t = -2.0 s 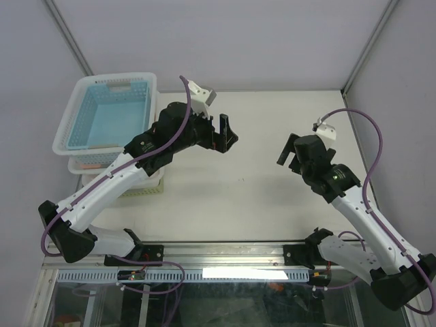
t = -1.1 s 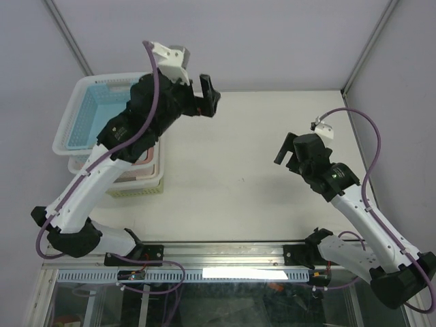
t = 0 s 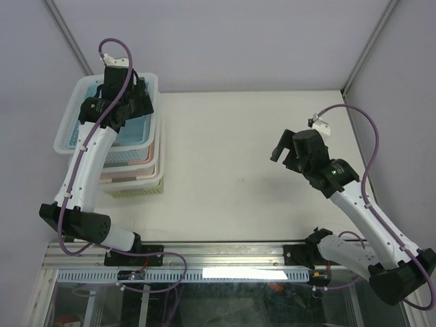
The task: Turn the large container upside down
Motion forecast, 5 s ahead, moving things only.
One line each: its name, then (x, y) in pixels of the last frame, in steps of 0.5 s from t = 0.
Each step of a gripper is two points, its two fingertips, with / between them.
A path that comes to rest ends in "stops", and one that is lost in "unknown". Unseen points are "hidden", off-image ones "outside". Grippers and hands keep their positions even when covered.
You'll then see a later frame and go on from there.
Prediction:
light blue perforated basket: (114, 119) (110, 119) (111, 108) (120, 88) (136, 59) (199, 54) (251, 94) (281, 131) (286, 153) (280, 150) (274, 148)
robot's left gripper: (130, 112)/(147, 107) (141, 107)/(143, 106) (134, 87)/(135, 87) (126, 62)/(127, 62) (127, 29)/(128, 29) (175, 21)/(176, 21) (258, 70)/(258, 70) (287, 106)/(287, 106) (289, 128)/(289, 128) (278, 122)/(278, 122) (265, 123)/(267, 120)
robot's right gripper: (274, 152)/(297, 161) (274, 151)/(296, 160) (275, 151)/(297, 160) (275, 150)/(298, 160) (277, 150)/(300, 161) (296, 144)/(318, 156) (332, 136)/(354, 148) (328, 134)/(352, 146) (324, 134)/(347, 147) (314, 142)/(337, 155) (299, 157)/(322, 170)

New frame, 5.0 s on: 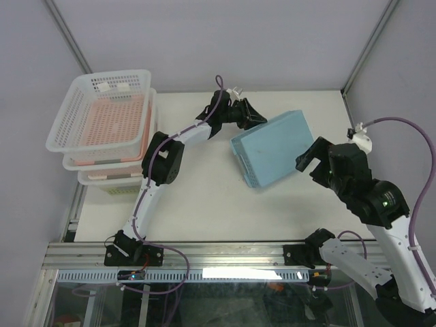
light blue perforated basket: (274, 148) (275, 159) (274, 160) (275, 165) (281, 168) (290, 164) (305, 165) (314, 166) (314, 166) (315, 159) (321, 133)
robot's left gripper: (264, 124)/(267, 121) (255, 141)/(268, 132) (253, 142)/(269, 137) (253, 151)/(269, 147) (257, 160)/(273, 156) (263, 163)/(280, 161) (280, 159)/(296, 157) (261, 166)/(278, 163) (255, 166)/(272, 166) (252, 169)/(269, 170) (245, 173)/(262, 176)
robot's right gripper: (298, 158)/(321, 171) (279, 186)/(299, 199) (278, 185)/(292, 202) (285, 175)/(296, 193) (298, 164)/(305, 176) (318, 145)/(330, 162) (325, 144)/(338, 163) (318, 164)/(330, 184) (304, 192)/(307, 204) (310, 180)/(311, 186) (320, 145)/(321, 153)

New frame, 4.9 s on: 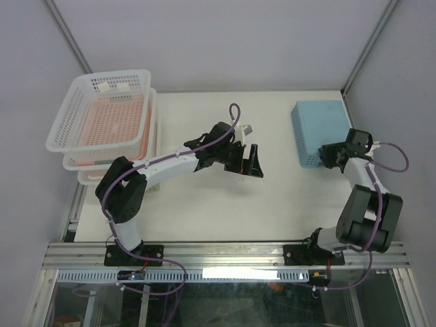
light blue perforated basket: (321, 133) (322, 131) (323, 129) (325, 127) (325, 125) (325, 125) (325, 125) (328, 126) (330, 126) (332, 125) (332, 116)
robot's left gripper: (246, 173)/(263, 176) (244, 172)/(261, 175) (242, 171)/(260, 174) (240, 169)/(258, 172) (243, 164)/(262, 167) (240, 167)/(259, 170) (239, 170)/(258, 173) (239, 174)/(258, 176) (240, 173)/(259, 175) (244, 176)/(263, 179) (244, 172)/(263, 177)
robot's right gripper: (321, 149)/(321, 156) (308, 155)/(312, 165) (292, 157)/(297, 162) (293, 150)/(299, 154) (295, 144)/(302, 148) (288, 123)/(294, 126) (293, 123)/(295, 123) (303, 120)/(305, 121) (310, 125)/(313, 126) (333, 159)/(335, 162) (335, 141)/(336, 143)

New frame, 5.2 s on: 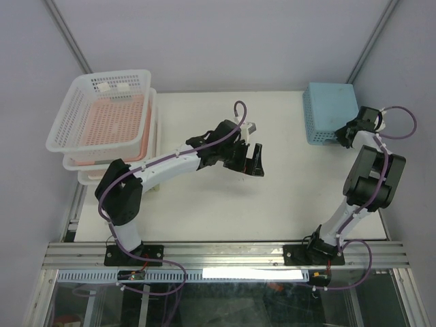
large white perforated basket: (104, 114) (104, 114) (104, 114) (103, 114) (108, 111) (115, 110) (116, 114) (114, 115) (111, 116) (118, 105) (162, 79)
robot's left gripper: (244, 169)/(263, 174) (245, 148)/(265, 155) (137, 85)/(168, 78) (139, 115)/(161, 112) (138, 107)/(151, 106) (148, 68)/(149, 68) (152, 68)/(184, 68) (154, 104)/(180, 105) (152, 112)/(159, 112) (152, 100)/(155, 100) (175, 66)/(179, 66)
robot's right gripper: (336, 134)/(337, 136) (314, 139)/(319, 145) (299, 153)/(311, 162) (298, 158)/(310, 167) (297, 161)/(309, 171) stops

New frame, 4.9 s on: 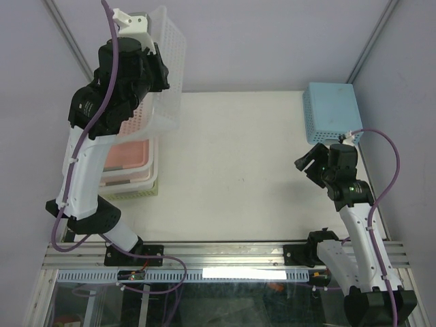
large white perforated basket: (135, 83) (232, 67) (264, 128) (277, 154) (276, 165) (272, 171) (268, 173) (266, 175) (265, 178) (262, 173) (258, 148)
robot's left gripper: (164, 70)/(167, 70) (230, 64)/(233, 64) (267, 113)/(268, 112) (272, 131)/(272, 129) (268, 140)/(268, 138) (253, 154)/(258, 141) (243, 155)/(255, 145) (232, 154)/(249, 148) (222, 146)/(242, 145) (212, 155)/(233, 156) (210, 157)/(230, 159)
robot's right gripper: (296, 162)/(308, 171) (316, 141)/(330, 152) (347, 148)/(361, 160) (345, 150)/(359, 162) (342, 152)/(357, 164) (333, 155)/(347, 167) (317, 158)/(331, 169) (301, 166)/(315, 176) (294, 176)/(306, 185) (291, 171)/(294, 174) (285, 135)/(290, 139)

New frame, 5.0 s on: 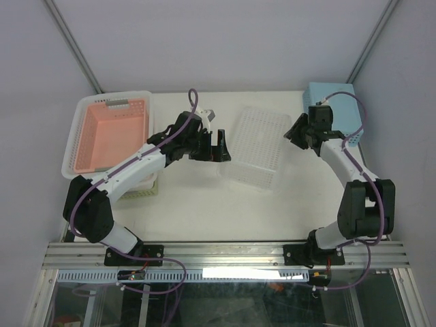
large white perforated basket: (258, 146) (259, 146) (268, 141) (267, 140) (267, 135) (271, 131) (275, 128) (279, 125) (277, 118) (275, 111) (275, 110)
robot's left gripper: (210, 157)/(230, 159) (216, 168)/(236, 171) (239, 159)/(256, 163) (225, 146)/(242, 147) (224, 150)/(241, 150) (234, 154)/(251, 155) (250, 139)/(266, 139) (246, 129)/(263, 129) (219, 107)/(240, 110) (193, 115)/(217, 117) (182, 115)/(207, 116)
robot's right gripper: (285, 135)/(290, 139) (287, 167)/(295, 172) (290, 180)/(299, 186) (266, 179)/(274, 183) (289, 161)/(295, 166) (292, 167)/(300, 173) (315, 153)/(324, 160) (294, 167)/(300, 172) (281, 152)/(285, 155) (283, 134)/(287, 137) (284, 135)/(290, 139)

